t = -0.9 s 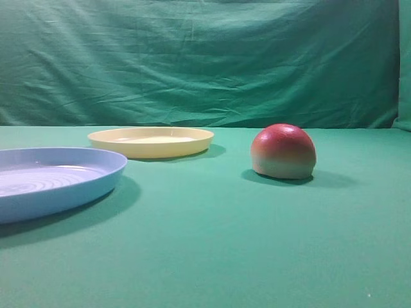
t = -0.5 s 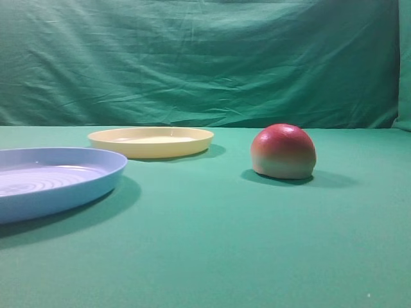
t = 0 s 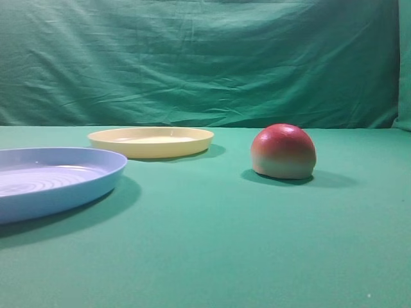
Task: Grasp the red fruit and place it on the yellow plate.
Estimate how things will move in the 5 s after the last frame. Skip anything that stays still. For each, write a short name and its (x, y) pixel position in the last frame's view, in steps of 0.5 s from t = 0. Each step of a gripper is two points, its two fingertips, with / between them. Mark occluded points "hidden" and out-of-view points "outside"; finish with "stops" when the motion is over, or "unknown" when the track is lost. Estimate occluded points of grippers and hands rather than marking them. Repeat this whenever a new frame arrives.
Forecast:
red fruit: (283, 151) (283, 151) (283, 151) (283, 151) (283, 151) (283, 151) (283, 151) (283, 151) (275, 149) (203, 50) (173, 110)
black robot gripper: outside outside outside outside (404, 8)/(409, 10) (321, 51)/(330, 52) (266, 100)/(306, 96) (247, 153)/(300, 143) (262, 160)/(288, 149) (191, 57)/(215, 51) (148, 109)/(193, 101)

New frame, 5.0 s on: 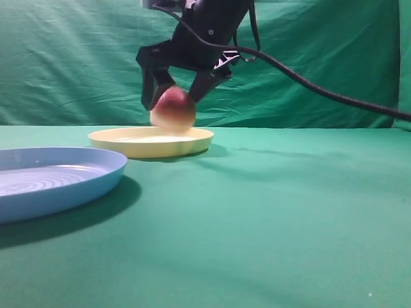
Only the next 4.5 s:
red fruit: (173, 110) (167, 117) (160, 124) (155, 130) stops

